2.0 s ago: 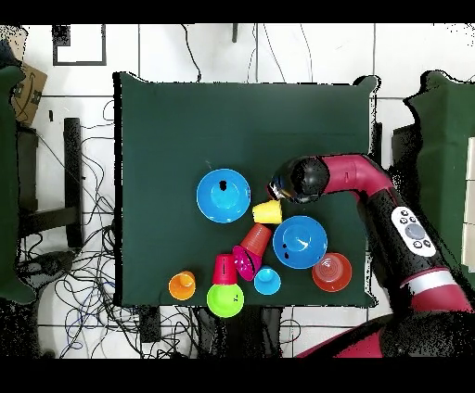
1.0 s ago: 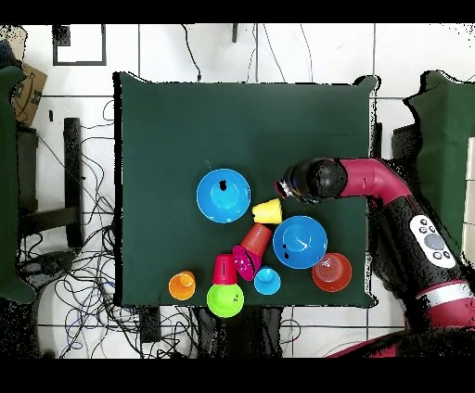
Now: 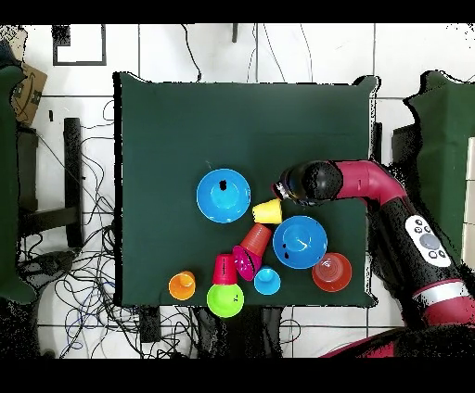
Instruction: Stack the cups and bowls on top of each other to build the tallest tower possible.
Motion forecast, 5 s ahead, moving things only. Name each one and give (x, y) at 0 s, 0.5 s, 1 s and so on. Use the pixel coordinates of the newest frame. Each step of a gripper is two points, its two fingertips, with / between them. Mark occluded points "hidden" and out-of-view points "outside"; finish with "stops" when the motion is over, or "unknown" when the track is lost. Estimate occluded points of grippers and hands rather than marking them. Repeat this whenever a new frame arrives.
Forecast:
gripper: (276, 186)/(287, 179) (277, 187)/(288, 180) (281, 186)/(292, 179) (279, 185)/(290, 178) (272, 185)/(283, 177) (273, 189)/(284, 181) (271, 191)/(282, 184) (266, 197)/(277, 190) (266, 198)/(276, 190) (268, 196)/(278, 189) (277, 193)/(287, 185)

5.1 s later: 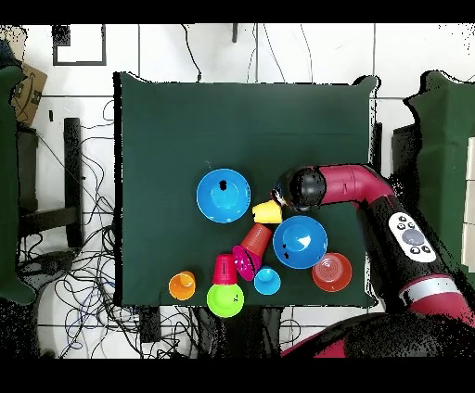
gripper: (280, 193)/(290, 185) (287, 193)/(298, 185) (286, 196)/(298, 189) (282, 202)/(294, 195) (281, 205)/(293, 197) (281, 206)/(292, 199) (284, 211)/(296, 204) (290, 212)/(302, 205) (285, 214)/(297, 208) (274, 211)/(286, 204) (268, 209)/(280, 202)

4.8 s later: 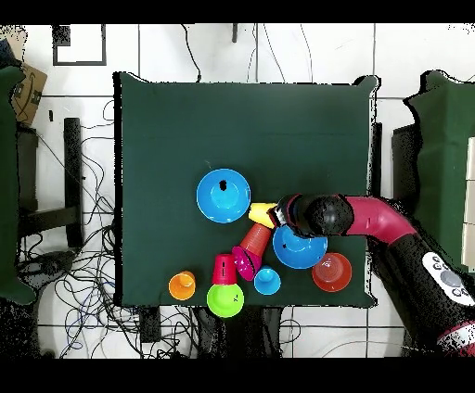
gripper: (270, 210)/(282, 203) (268, 209)/(279, 203) (263, 211)/(274, 203) (259, 214)/(270, 207) (260, 216)/(272, 209) (264, 217)/(276, 210) (265, 218)/(276, 211) (266, 220)/(278, 212) (272, 219)/(284, 212) (280, 221)/(292, 214) (290, 217)/(302, 210)

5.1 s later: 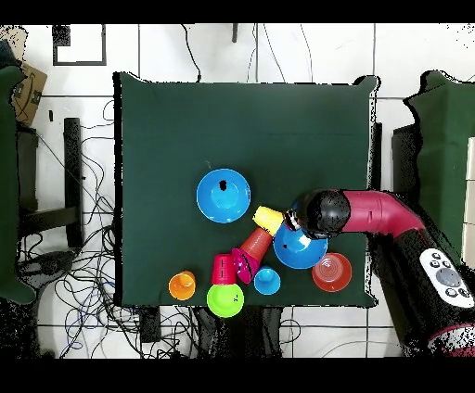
gripper: (293, 217)/(306, 210) (307, 220)/(319, 213) (317, 225)/(329, 218) (324, 220)/(337, 212) (328, 214)/(340, 205) (329, 212)/(341, 203) (323, 207)/(335, 198) (324, 207)/(335, 198) (323, 207)/(335, 198) (323, 208)/(335, 199) (328, 216)/(340, 207)

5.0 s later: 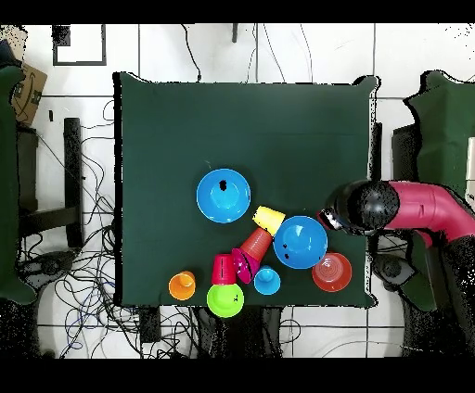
gripper: (328, 217)/(341, 208) (328, 232)/(341, 222) (301, 227)/(314, 216) (266, 220)/(278, 209) (243, 225)/(256, 215) (227, 227)/(240, 217) (208, 232)/(222, 223) (191, 242)/(204, 234) (193, 243)/(206, 236) stops

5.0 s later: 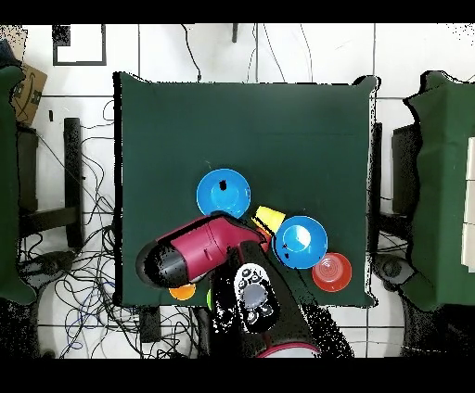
gripper: (193, 244)/(207, 237) (192, 247)/(205, 240) (193, 253)/(206, 246) (193, 259)/(206, 252) (190, 265)/(203, 258) (185, 268)/(197, 261) (179, 274)/(191, 267) (181, 278)/(193, 271) (186, 283)/(198, 276) (188, 282)/(201, 275) (182, 272)/(195, 266)

